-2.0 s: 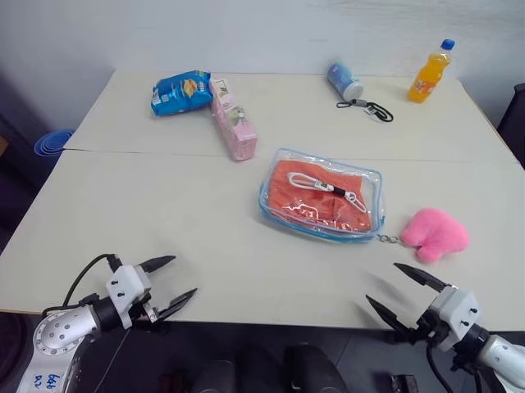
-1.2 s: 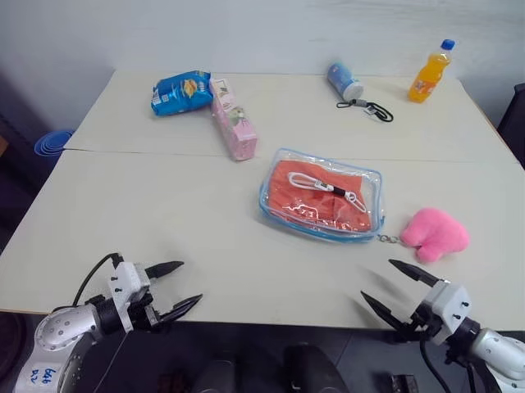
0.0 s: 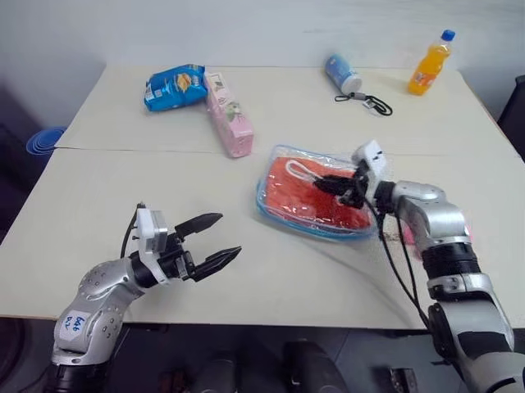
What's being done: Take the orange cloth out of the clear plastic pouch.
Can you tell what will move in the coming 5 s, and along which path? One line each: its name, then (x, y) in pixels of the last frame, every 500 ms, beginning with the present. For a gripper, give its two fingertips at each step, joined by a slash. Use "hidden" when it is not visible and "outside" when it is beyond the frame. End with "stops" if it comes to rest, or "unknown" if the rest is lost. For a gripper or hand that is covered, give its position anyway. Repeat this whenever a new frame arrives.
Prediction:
white coiled cable: (323, 180) (467, 190) (516, 245) (521, 245) stops
clear plastic pouch with blue trim: (322, 196) (322, 196) (323, 196) (325, 196) (322, 199) (295, 210) (274, 220) (274, 220) (274, 220) (272, 221) (270, 221)
orange cloth: (317, 196) (317, 196) (318, 196) (320, 196) (317, 198) (291, 210) (270, 220) stops
pink plush keychain: (435, 234) (435, 234) (435, 234) (435, 234) (431, 234) (414, 235) (399, 235) (399, 235) (399, 234) (367, 251) (326, 273)
left gripper: (223, 214)/(242, 247) (224, 216)/(242, 249) (233, 214)/(248, 247) (267, 201)/(272, 234) (285, 202)/(283, 228) (260, 228)/(258, 244) (243, 246)/(243, 260) (219, 232)/(221, 261) (218, 242)/(221, 285) (228, 240)/(231, 283) (241, 237)/(243, 283)
right gripper: (317, 178)/(313, 183) (452, 172)/(447, 178) outside outside (406, 256)/(377, 291) (393, 255)/(365, 291) (383, 255)/(358, 289) (425, 219)/(395, 239) (408, 222)/(390, 234) (372, 235)/(360, 256) (326, 250)/(318, 286)

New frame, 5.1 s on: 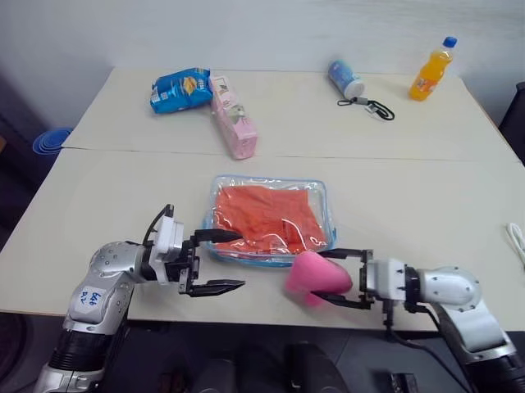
clear plastic pouch with blue trim: (269, 221) (267, 221) (264, 220) (260, 214) (260, 210) (267, 210) (274, 211) (281, 213) (288, 216) (291, 217) (295, 215)
orange cloth: (267, 220) (265, 220) (261, 219) (256, 214) (257, 209) (264, 209) (270, 210) (277, 213) (285, 215) (288, 216) (291, 214)
pink plush keychain: (317, 278) (326, 274) (324, 273) (321, 269) (313, 266) (276, 259) (229, 251) (216, 241) (203, 232) (191, 229) (191, 229)
left gripper: (244, 237)/(245, 282) (238, 241)/(240, 287) (240, 239)/(242, 284) (268, 235)/(269, 282) (313, 235)/(315, 275) (276, 239)/(279, 261) (229, 238)/(234, 248) (230, 225)/(232, 247) (231, 211)/(230, 247) (249, 216)/(245, 252) (264, 228)/(259, 241)
right gripper: (317, 253)/(310, 292) (376, 215)/(370, 251) (318, 221)/(318, 251) (312, 235)/(314, 242) (312, 235)/(313, 240) (316, 240)/(318, 245) (321, 246)/(324, 251) (347, 241)/(342, 262) (372, 236)/(360, 273) (380, 244)/(362, 289) (367, 245)/(346, 288)

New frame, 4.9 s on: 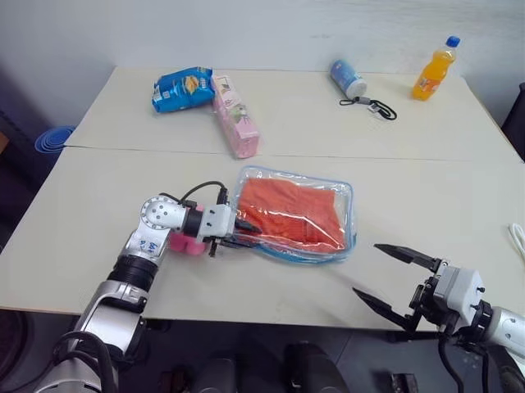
clear plastic pouch with blue trim: (293, 215) (304, 214) (303, 214) (302, 213) (302, 212) (303, 212) (309, 212) (311, 211) stops
orange cloth: (290, 214) (298, 213) (299, 213) (299, 212) (299, 211) (299, 211) (302, 211) (303, 210) (300, 208) (298, 207) (300, 212)
pink plush keychain: (189, 229) (199, 228) (201, 228) (201, 228) (201, 228) (201, 228) (208, 227) stops
left gripper: (262, 232)/(255, 246) (274, 213)/(276, 219) (276, 221)/(272, 245) (275, 224)/(271, 249) (273, 227)/(270, 254) (275, 231)/(272, 244) (286, 219)/(284, 224) (293, 211)/(292, 215) stops
right gripper: (373, 245)/(352, 287) (343, 246)/(324, 292) (337, 260)/(320, 305) (340, 263)/(324, 308) (343, 266)/(327, 311) (340, 266)/(325, 311) (329, 245)/(311, 287) (317, 214)/(292, 246) (312, 214)/(289, 242) (311, 213)/(290, 238) (311, 224)/(299, 239)

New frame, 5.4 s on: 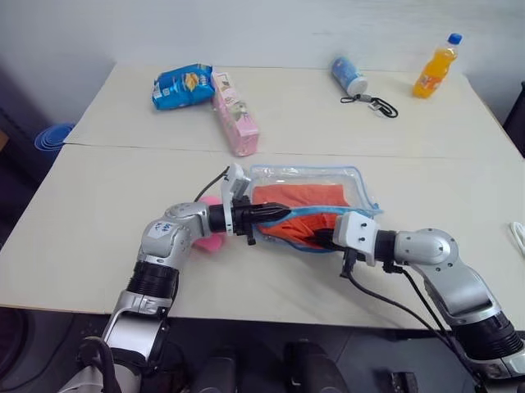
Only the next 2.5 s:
clear plastic pouch with blue trim: (313, 208) (322, 205) (312, 202) (299, 204) (287, 208) (275, 211)
orange cloth: (302, 215) (316, 244) (324, 265) (356, 259) (394, 247) (432, 235)
pink plush keychain: (211, 225) (209, 224) (215, 223) (209, 228) (199, 234) (189, 241)
left gripper: (291, 209)/(290, 213) (285, 204)/(284, 208) (288, 198)/(287, 203) (280, 207)/(278, 212) (267, 220)/(266, 226) (254, 233)/(253, 240)
right gripper: (312, 233)/(305, 239) (346, 259)/(340, 269) (369, 254)/(365, 267) (393, 253)/(387, 266) (417, 254)/(410, 268) (441, 255)/(433, 269)

